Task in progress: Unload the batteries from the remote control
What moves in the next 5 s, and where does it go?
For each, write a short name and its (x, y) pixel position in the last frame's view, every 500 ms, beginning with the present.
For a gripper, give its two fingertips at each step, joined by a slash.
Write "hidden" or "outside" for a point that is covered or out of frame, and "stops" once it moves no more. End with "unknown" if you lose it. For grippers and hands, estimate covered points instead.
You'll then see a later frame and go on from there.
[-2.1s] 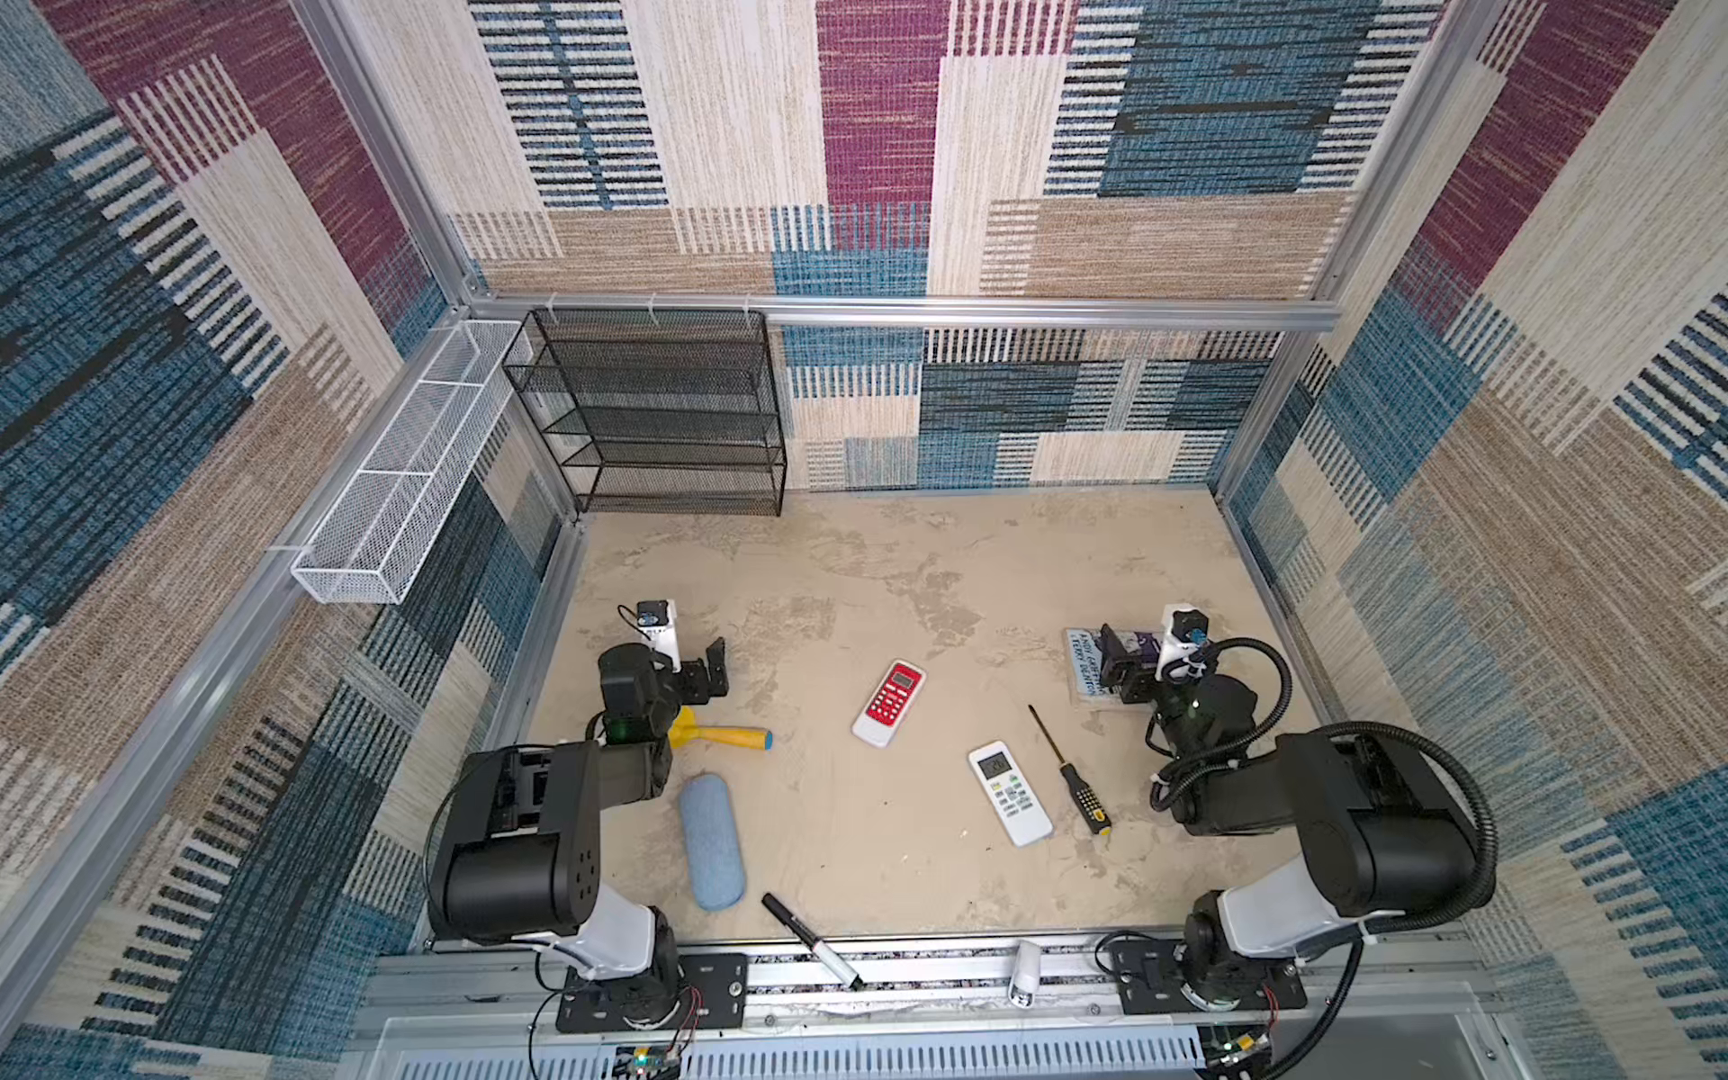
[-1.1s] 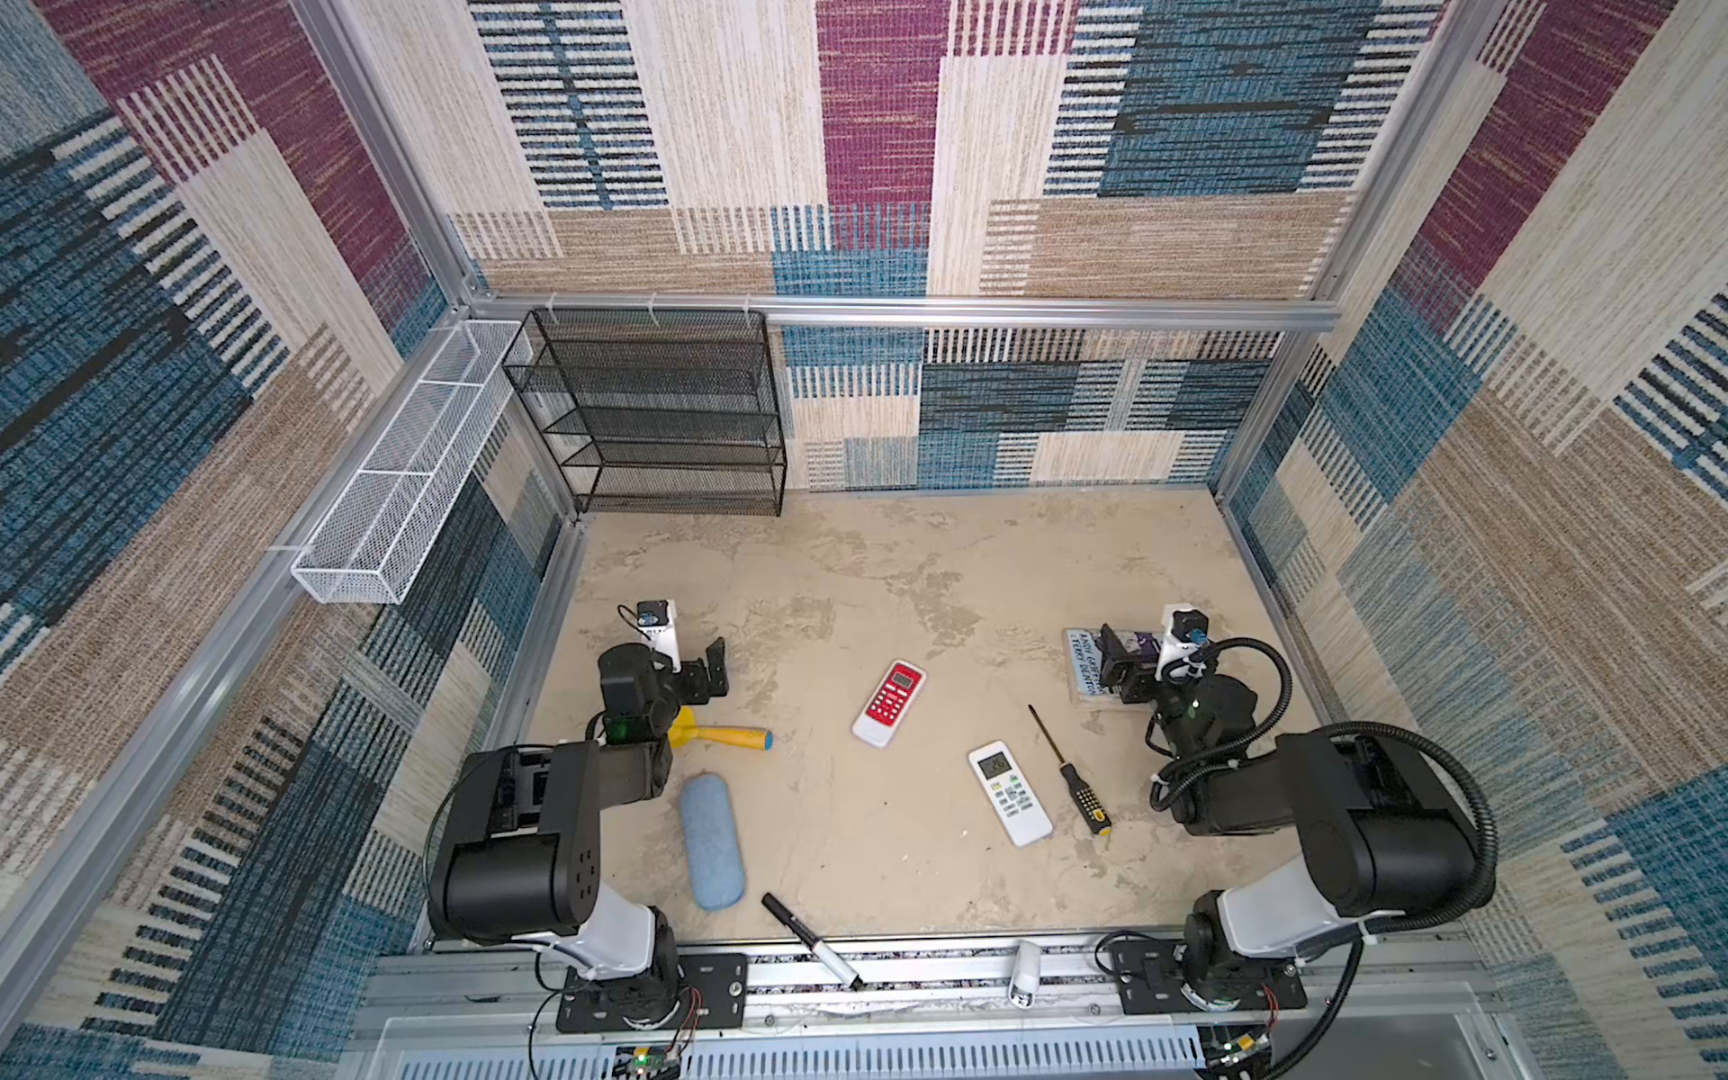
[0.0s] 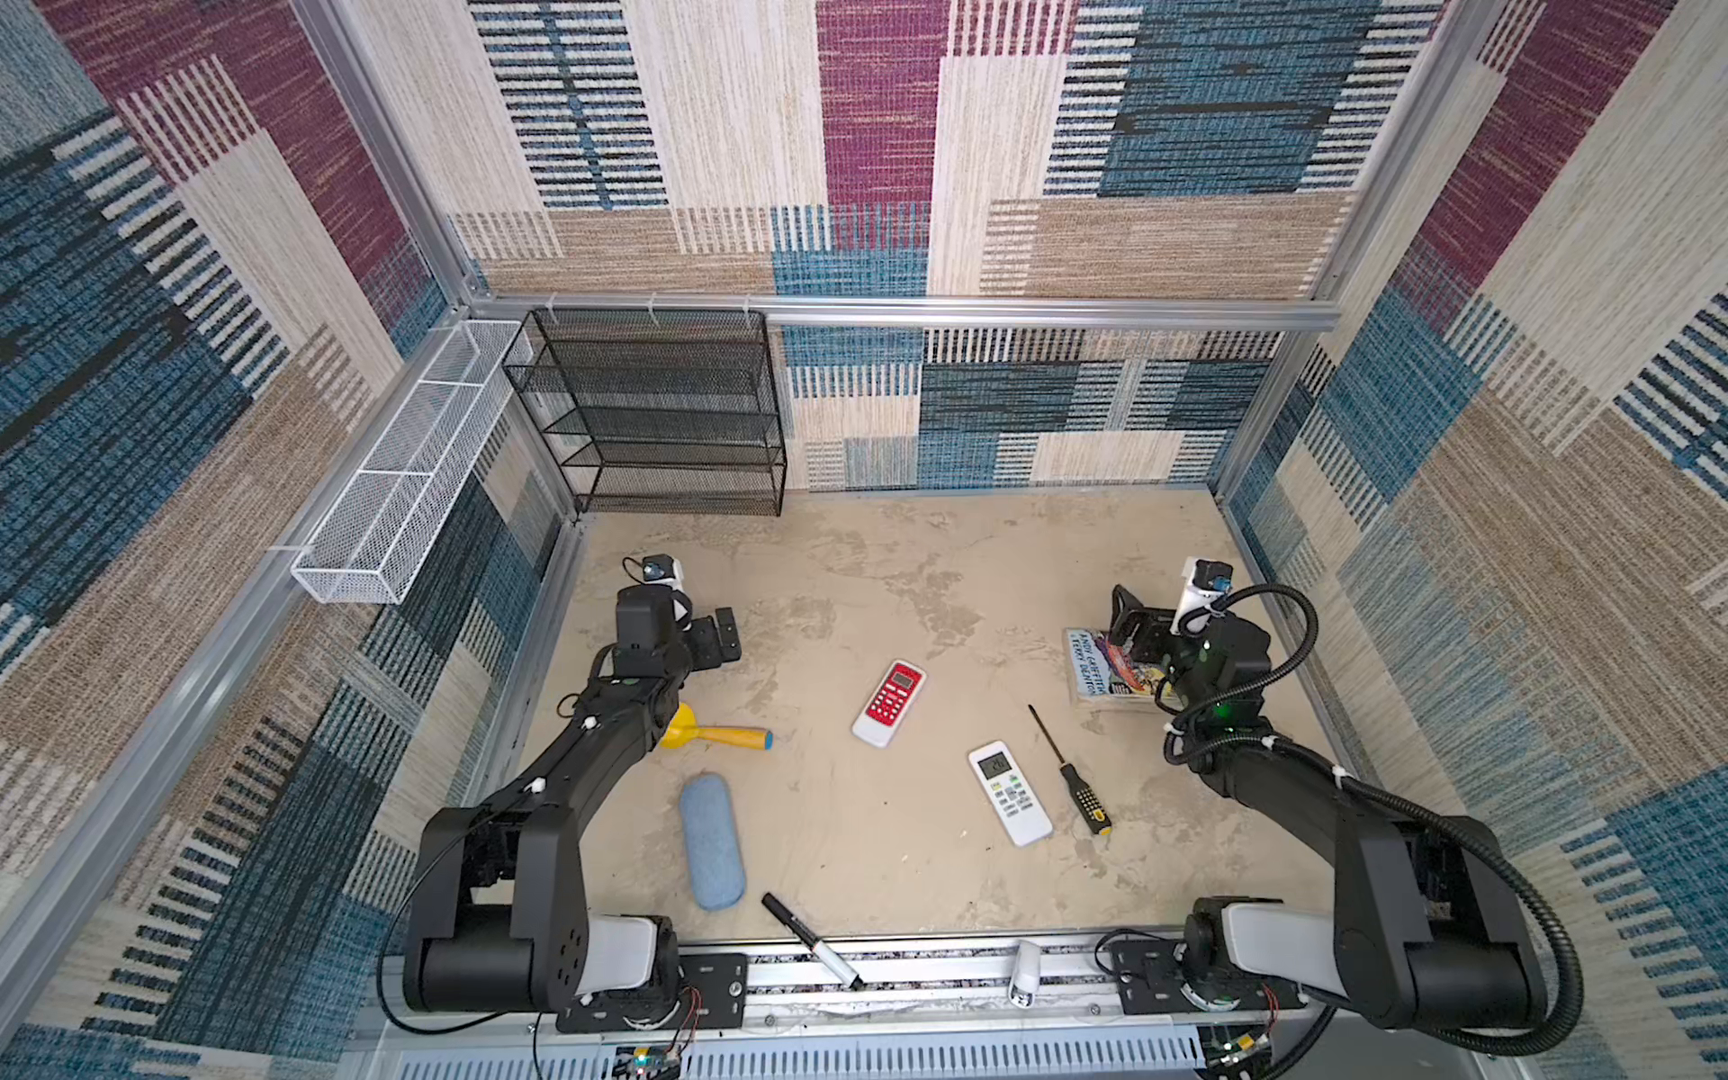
red and white remote control: (888, 702) (888, 702) (888, 702) (888, 702) (888, 696) (888, 680) (899, 654) (915, 630) stops
robot's left gripper: (666, 627)/(732, 617) (784, 651)/(848, 662) (863, 661)/(919, 683) (881, 676)/(926, 699) (888, 681)/(919, 697) (882, 670)/(915, 684) (889, 627)/(924, 624) (900, 607)/(933, 600) (900, 600)/(932, 593) (883, 599)/(941, 585) (830, 594)/(882, 565)
robot's right gripper: (1116, 589)/(1183, 595) (1052, 618)/(1116, 622) (1045, 638)/(1107, 644) (1036, 647)/(1097, 652) (1035, 641)/(1096, 645) (1027, 646)/(1084, 646) (961, 665)/(998, 654) (909, 648)/(936, 640) (904, 640)/(917, 637) (904, 639)/(912, 636) (927, 633)/(937, 625)

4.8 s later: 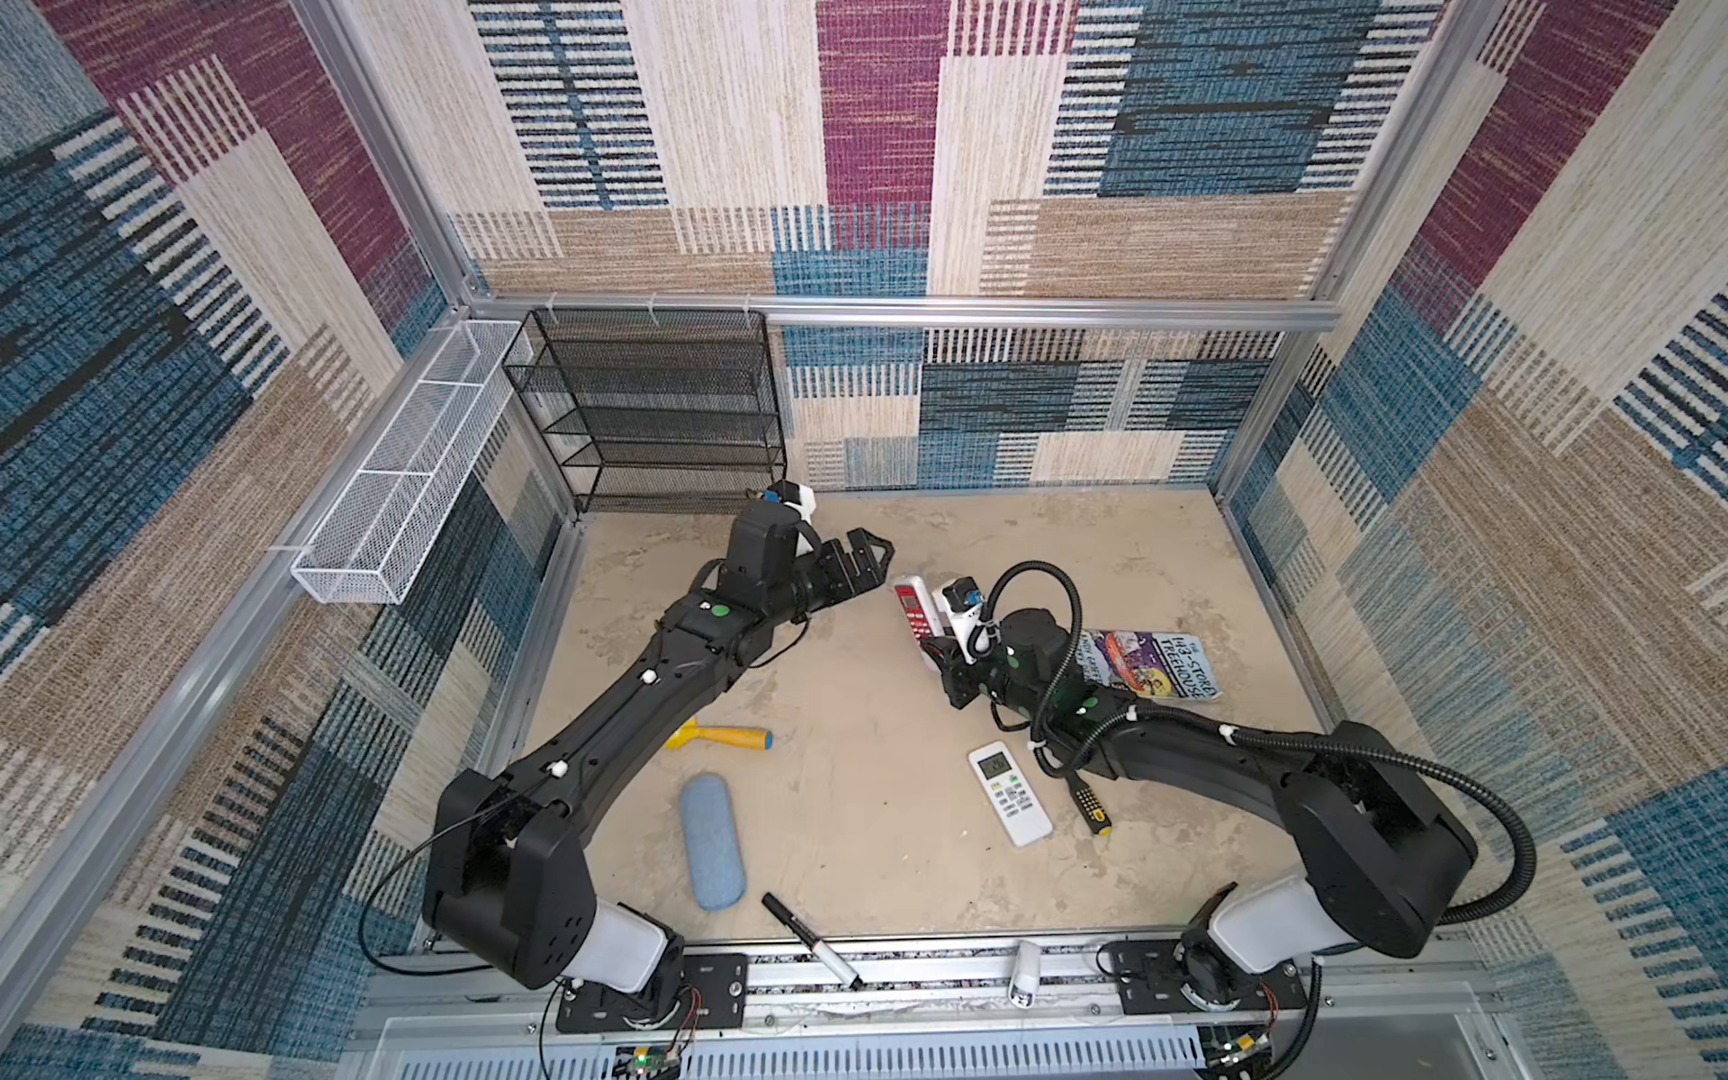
red and white remote control: (921, 618) (912, 618) (910, 615) (910, 602) (907, 599) (906, 599) (902, 595) (871, 601) stops
white battery cover: hidden hidden (937, 623) (940, 610) (940, 608) (939, 609) (937, 603) (907, 611) (902, 619) (906, 608) (907, 605)
robot's left gripper: (837, 572)/(891, 548) (837, 614)/(886, 581) (853, 601)/(893, 574) (874, 611)/(898, 591) (883, 602)/(898, 589) (887, 602)/(895, 594) (883, 591)/(890, 583) (852, 595)/(860, 589) (848, 615)/(854, 610) (851, 596)/(856, 591) (851, 600)/(855, 595)
robot's right gripper: (922, 640)/(931, 634) (930, 626)/(938, 617) (916, 614)/(924, 606) (915, 605)/(921, 598) (916, 605)/(923, 598) (915, 610)/(924, 601) (908, 621)/(949, 586) (909, 681)/(964, 630) (940, 644)/(986, 620) (926, 599)/(955, 598) (921, 594)/(943, 596)

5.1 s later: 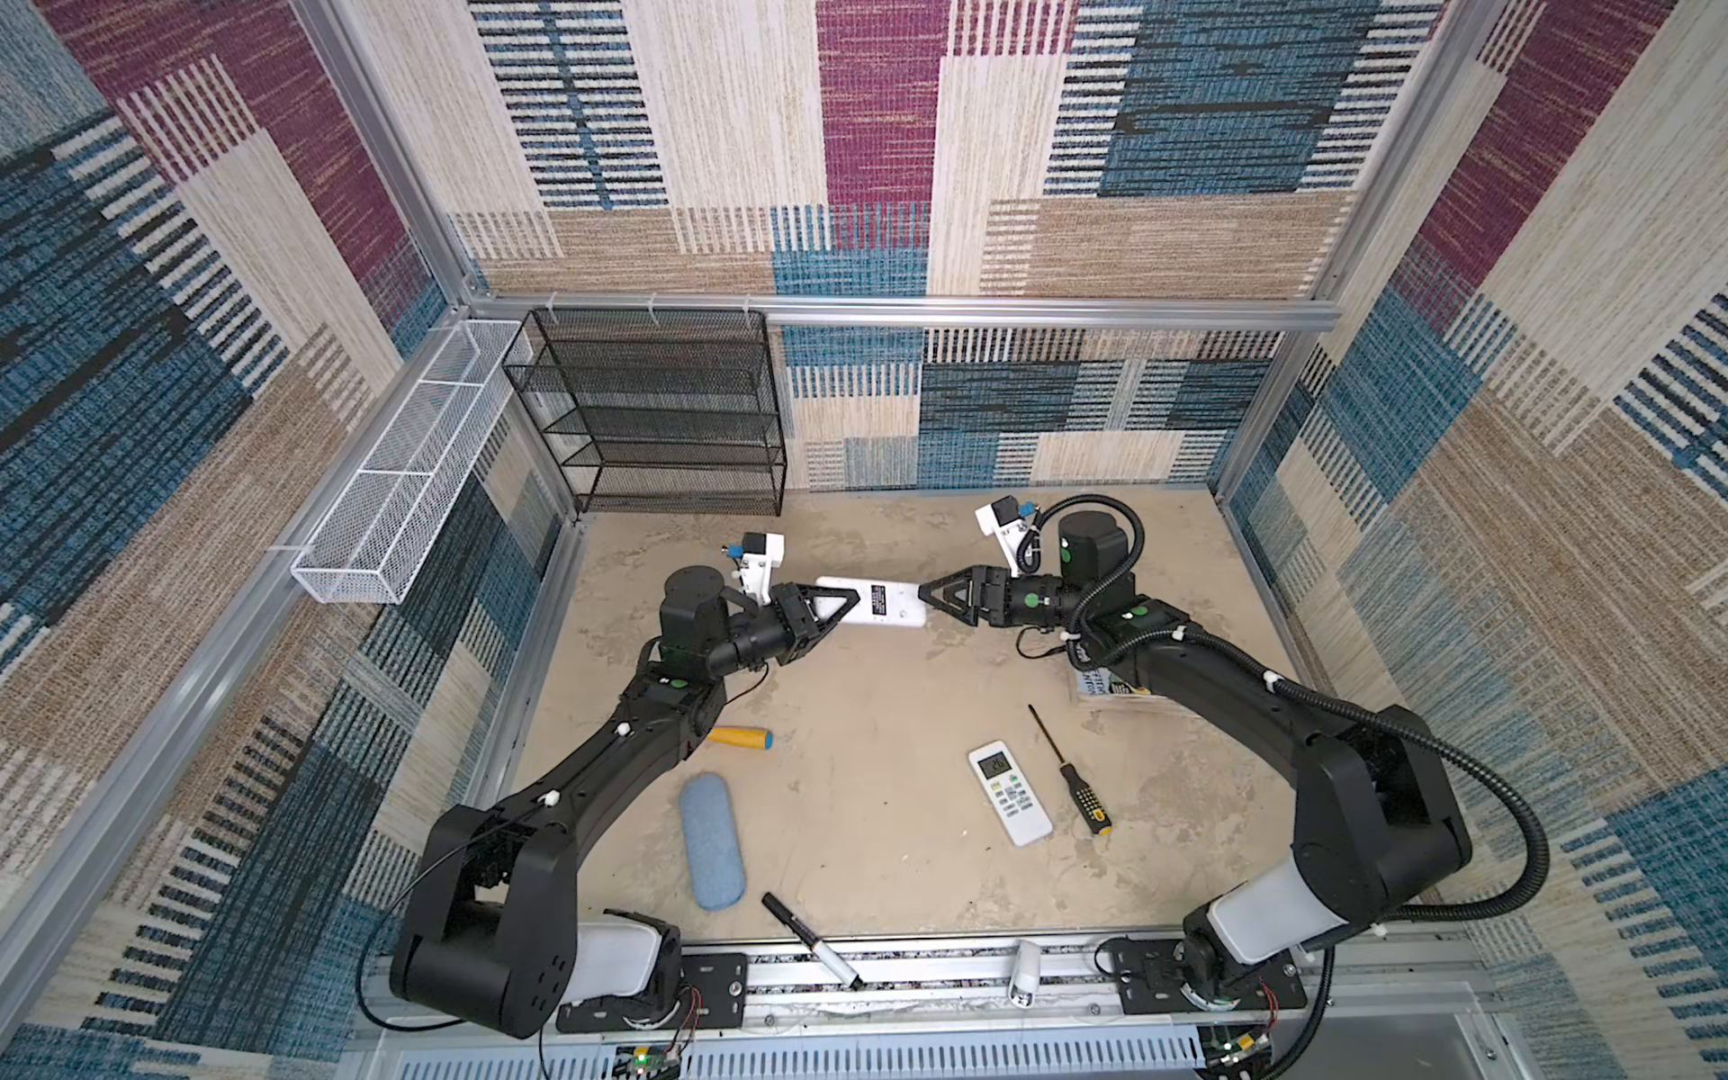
white battery cover: (907, 605) (906, 601) (905, 597) (905, 592) (907, 587) (907, 580) stops
robot's right gripper: (920, 592)/(943, 593) (901, 603)/(918, 603) (898, 601)/(911, 602) (901, 592)/(910, 593) (905, 584)/(913, 585) (912, 577)/(918, 578) (899, 579)/(906, 581) stops

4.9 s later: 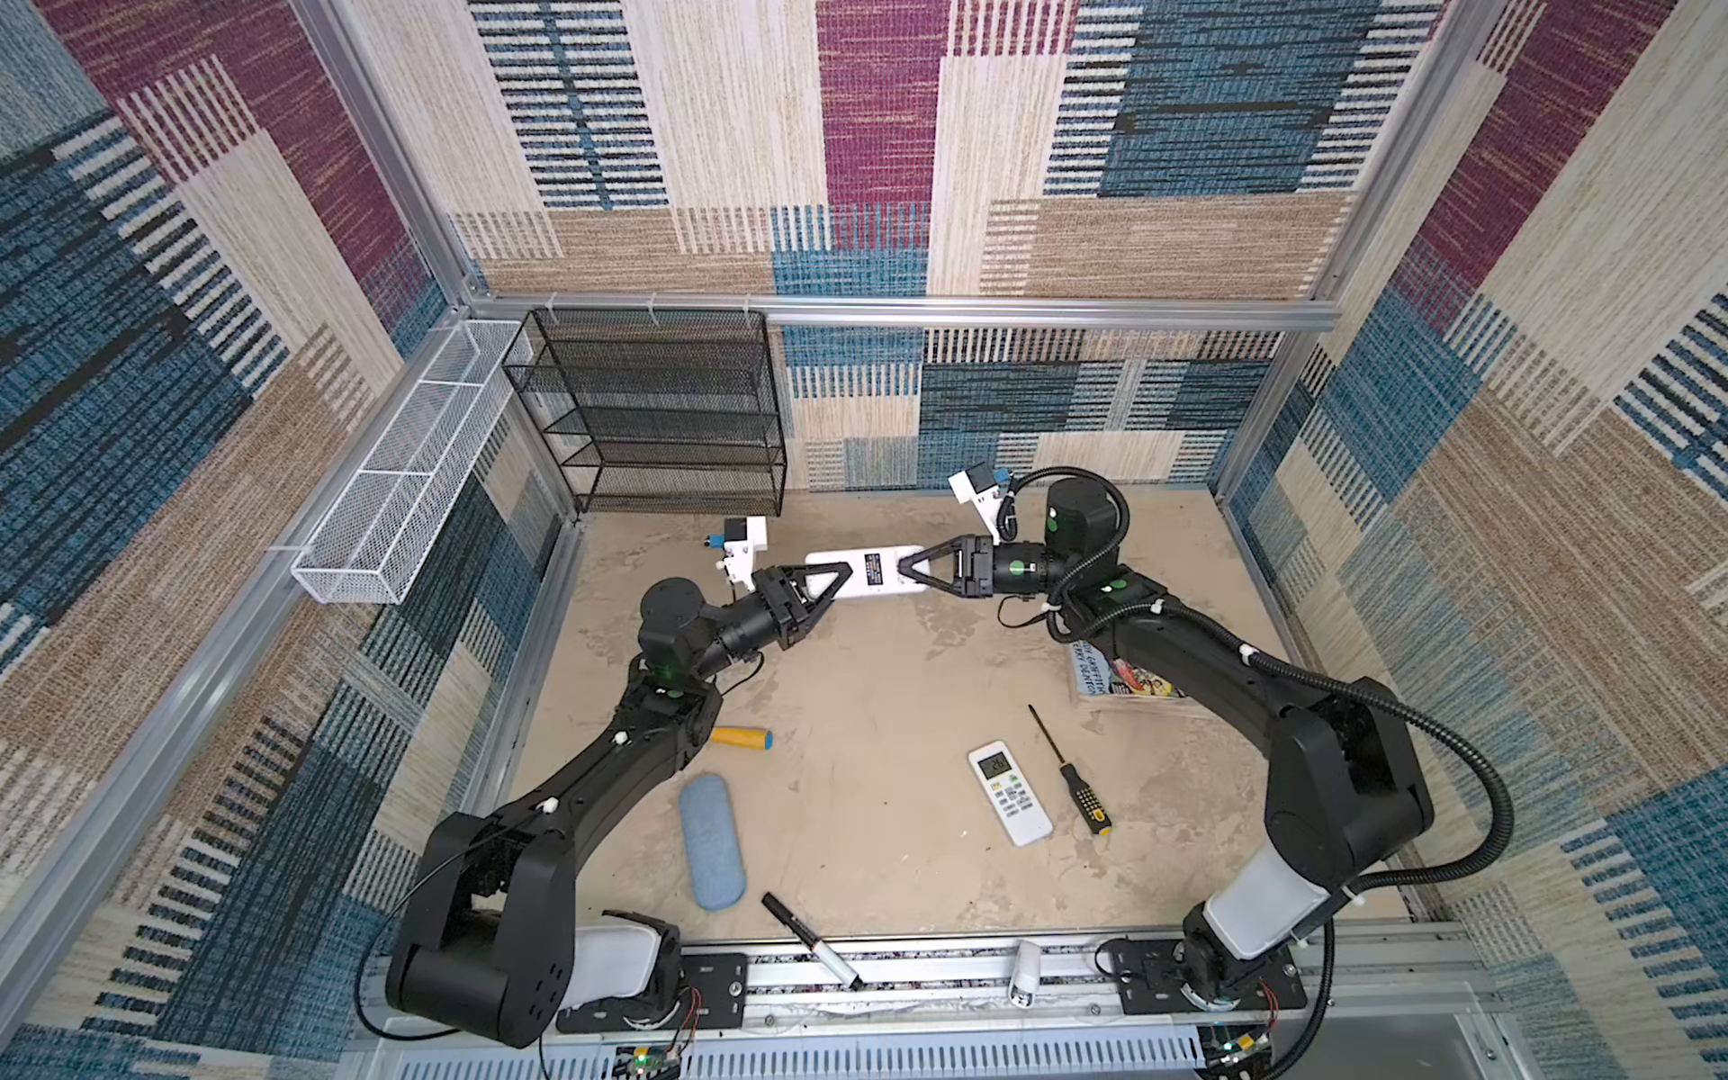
robot's left gripper: (847, 574)/(848, 568) (849, 583)/(851, 576) (847, 581)/(848, 575) (844, 579)/(845, 573) (842, 579)/(842, 572) (841, 583)/(842, 576) (841, 584)/(842, 577) (841, 586)/(842, 579) (841, 585)/(842, 579) (837, 588)/(838, 582) (826, 603)/(829, 597)

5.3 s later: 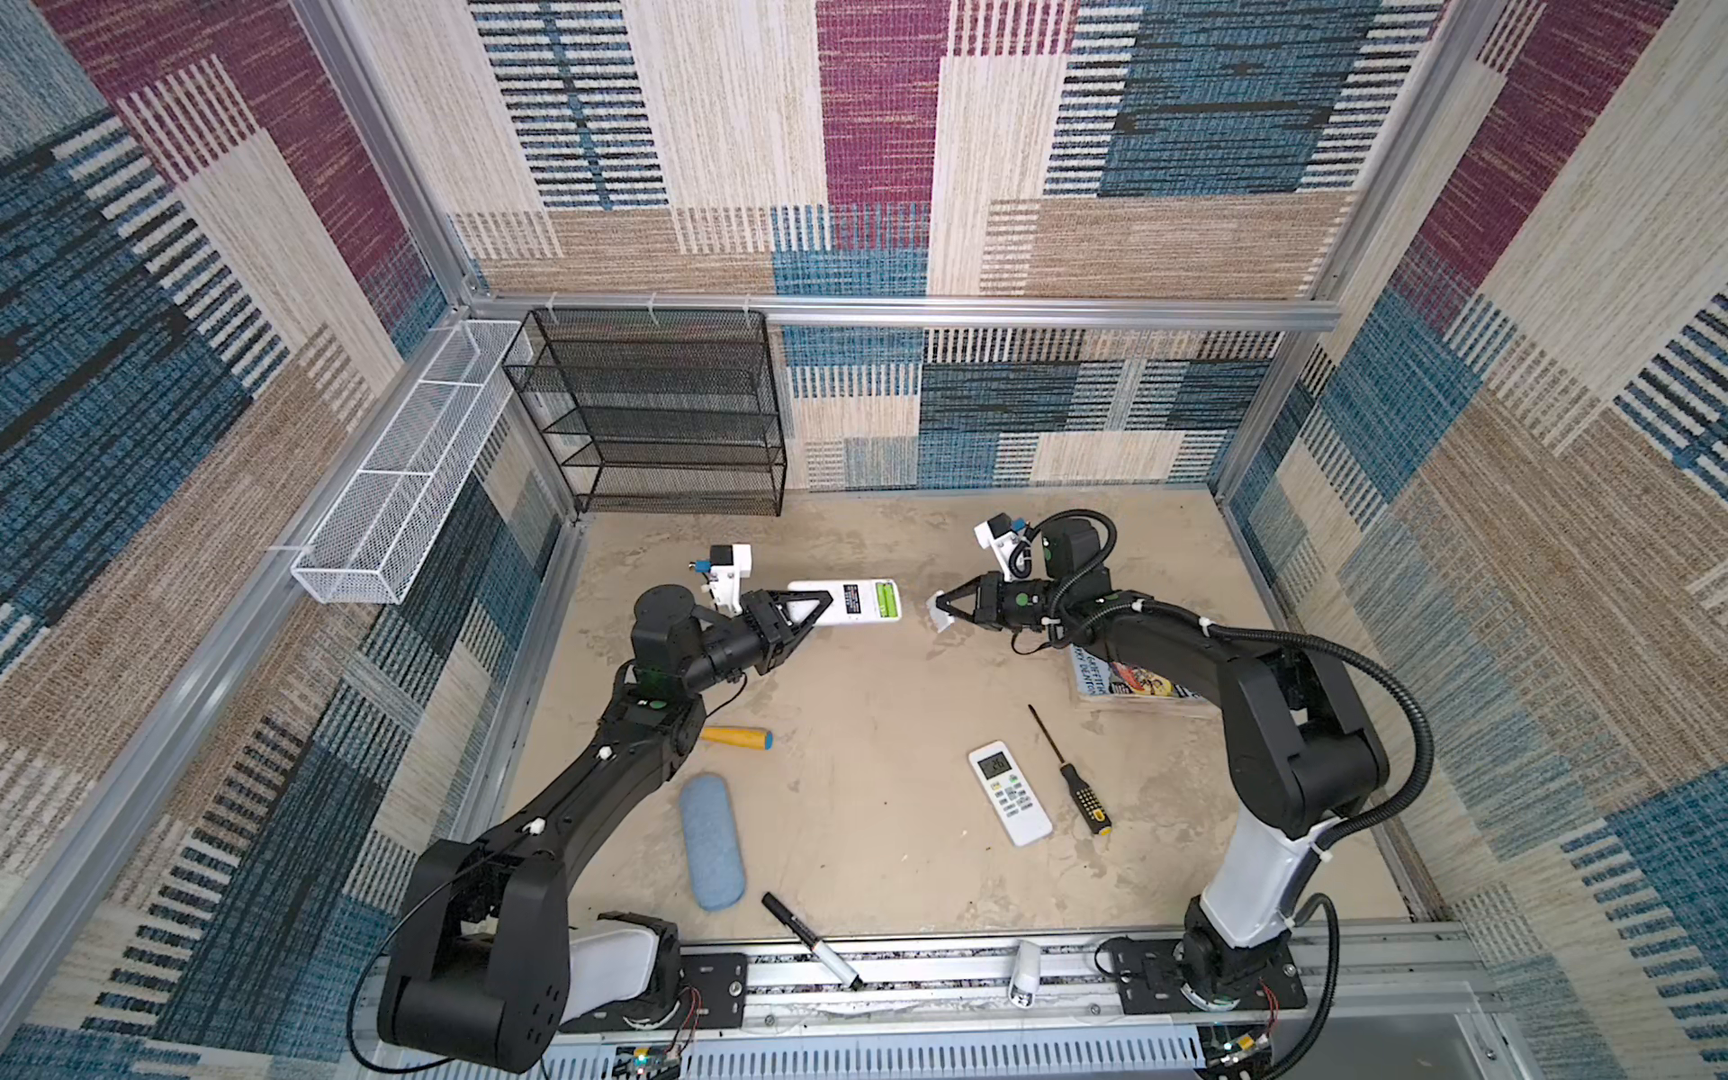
red and white remote control: (845, 602) (845, 602) (845, 605) (844, 609) (842, 611) (842, 614) (842, 619) (844, 626) (842, 628) (840, 626) (856, 649)
white battery cover: (940, 610) (940, 647) (940, 653) (941, 655) (942, 656) (942, 656) (942, 656) (942, 656) (942, 656) (942, 656) hidden
robot's right gripper: (937, 602)/(939, 603) (937, 636)/(939, 636) (936, 642)/(938, 642) (934, 640)/(944, 644) (932, 633)/(958, 639) (949, 586)/(981, 577) (926, 608)/(947, 552) (871, 663)/(871, 592) (846, 655)/(845, 597) (840, 654)/(840, 609) (841, 658)/(842, 617)

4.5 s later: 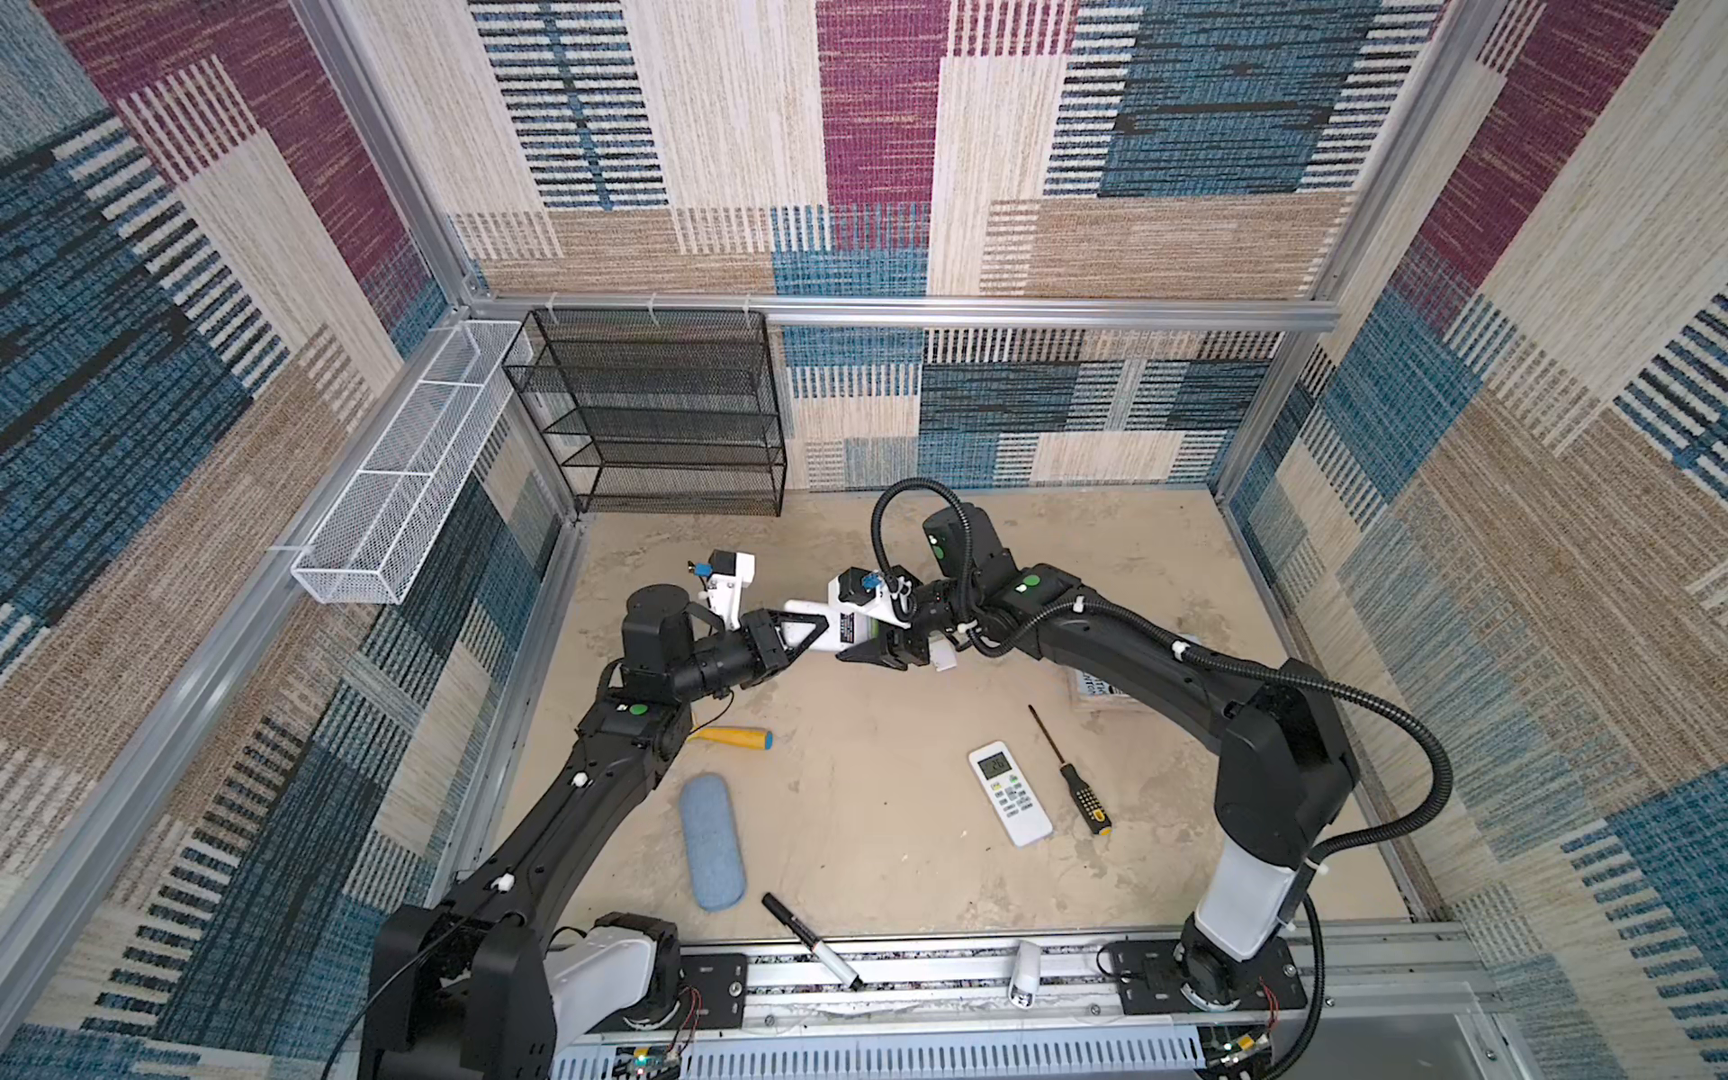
red and white remote control: (840, 626) (856, 649) (873, 672) stops
robot's left gripper: (820, 626)/(826, 622) (813, 633)/(833, 618) (765, 653)/(798, 623) (756, 658)/(792, 628) stops
robot's right gripper: (840, 654)/(840, 609) (841, 658)/(842, 617) (862, 694)/(874, 664) (879, 703)/(900, 681) (874, 693)/(898, 671) (873, 693)/(898, 667) (867, 694)/(896, 663) (881, 702)/(912, 676) (874, 721)/(902, 699) (905, 675)/(939, 658) (995, 690)/(1042, 687)

